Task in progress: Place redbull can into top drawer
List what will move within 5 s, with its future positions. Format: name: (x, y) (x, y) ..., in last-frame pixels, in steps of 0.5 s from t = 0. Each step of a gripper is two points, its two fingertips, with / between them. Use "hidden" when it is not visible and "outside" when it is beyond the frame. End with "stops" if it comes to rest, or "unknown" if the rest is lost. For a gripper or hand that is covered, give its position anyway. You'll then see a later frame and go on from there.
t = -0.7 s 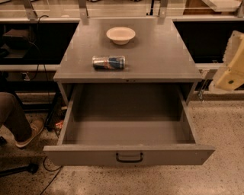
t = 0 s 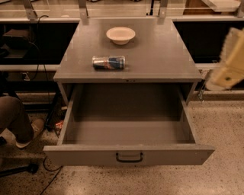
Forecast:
red bull can: (109, 63) (109, 63) (109, 63) (109, 63) (109, 63) (109, 63) (109, 63) (108, 63) (108, 64) (110, 66) (111, 77)
robot gripper: (211, 88)/(213, 75) (181, 79)/(183, 67) (151, 70)/(152, 58) (129, 65)/(130, 53) (124, 68)/(126, 55) (119, 71)/(122, 57) (114, 71)/(117, 57) (110, 69)/(113, 58) (110, 69)/(112, 60) (112, 71)/(114, 62) (114, 83)/(116, 72)

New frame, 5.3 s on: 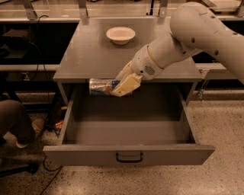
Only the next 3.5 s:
red bull can: (111, 87) (107, 98) (112, 109) (119, 116) (124, 118) (126, 116) stops
robot gripper: (114, 94)/(116, 82) (110, 105)/(112, 93) (116, 116)/(117, 104) (122, 122)/(125, 112) (125, 124)/(129, 115) (126, 123)/(130, 114) (126, 123)/(131, 110) (125, 126)/(131, 107)

